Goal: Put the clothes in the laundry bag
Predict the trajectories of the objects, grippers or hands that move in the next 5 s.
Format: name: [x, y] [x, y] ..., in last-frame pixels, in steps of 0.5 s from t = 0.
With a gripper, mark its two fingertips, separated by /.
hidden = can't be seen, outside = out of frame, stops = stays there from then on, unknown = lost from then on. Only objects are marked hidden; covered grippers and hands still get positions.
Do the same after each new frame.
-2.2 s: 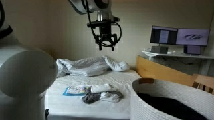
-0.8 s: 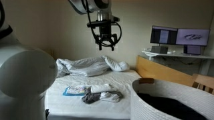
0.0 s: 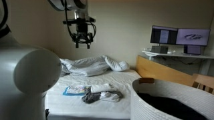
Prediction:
gripper: [88, 49]/[78, 48] [63, 49]/[54, 51] [66, 57]/[59, 60] [72, 65]/[66, 69] [72, 64]/[66, 67] [79, 68]/[74, 70] [88, 77]/[85, 78] [91, 83]/[89, 84] [93, 82]/[91, 84] [92, 86]/[91, 88] [93, 87]/[92, 90]

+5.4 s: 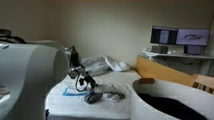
gripper: [97, 86]/[97, 89] [100, 87]/[100, 90] [101, 87]/[101, 88] [101, 87]/[101, 88] [100, 81]/[100, 81] [100, 76]/[99, 77] [101, 78]/[99, 82] [100, 77]/[95, 83] [98, 78]/[94, 84] [100, 81]/[97, 88] [101, 79]/[99, 87]

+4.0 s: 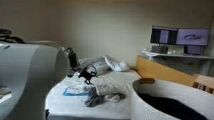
folded white cloth: [107, 90] [107, 90] [108, 89] [110, 89] [111, 88] [111, 88] [111, 86] [110, 82] [108, 77] [110, 72] [117, 64]
gripper: [98, 78]/[94, 84] [100, 81]/[97, 88] [101, 79]/[99, 87] [106, 77]/[105, 85] [107, 78]/[107, 82] [107, 80]/[107, 81] [107, 81]/[107, 82] [107, 74]/[107, 74] [107, 67]/[107, 68] [109, 61]/[109, 62] [116, 52]/[116, 53]

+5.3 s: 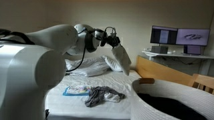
folded white cloth: [122, 59] [127, 54] [133, 48] [128, 48] [128, 50] [128, 51] [115, 57] [105, 68] [106, 74] [114, 73] [120, 71]
gripper: [122, 46]/[122, 47] [125, 36]/[125, 37] [130, 28]/[130, 29] [125, 29]/[126, 30] [124, 33]/[125, 34] [124, 34]/[124, 35] [112, 43]/[112, 43] [99, 59]/[100, 59] [102, 66]/[103, 66] [110, 65]/[111, 65] [114, 64]/[114, 64]

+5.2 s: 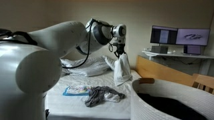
folded white cloth: [122, 71] [124, 66] [126, 61] [131, 57] [148, 51] [155, 46] [162, 42] [169, 38] [169, 52] [165, 74] [162, 96]
gripper: [119, 61]/[120, 61] [125, 52]/[126, 52] [123, 49]/[124, 49] [130, 46]/[131, 46] [146, 40]/[147, 40] [153, 33]/[154, 33] [153, 34]/[154, 34] [164, 24]/[165, 25] [169, 20]/[171, 20] [166, 18]/[172, 19] [158, 14]/[172, 18]

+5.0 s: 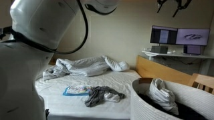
gripper: [158, 14]/[172, 18] [142, 18]/[154, 27] [134, 31]/[143, 42] [132, 38]/[141, 48] [129, 42]/[138, 52] [127, 44]/[136, 50] [123, 43]/[132, 48] [121, 44]/[129, 47] [120, 44]/[129, 47] [118, 45]/[127, 47] [131, 46]/[140, 47]

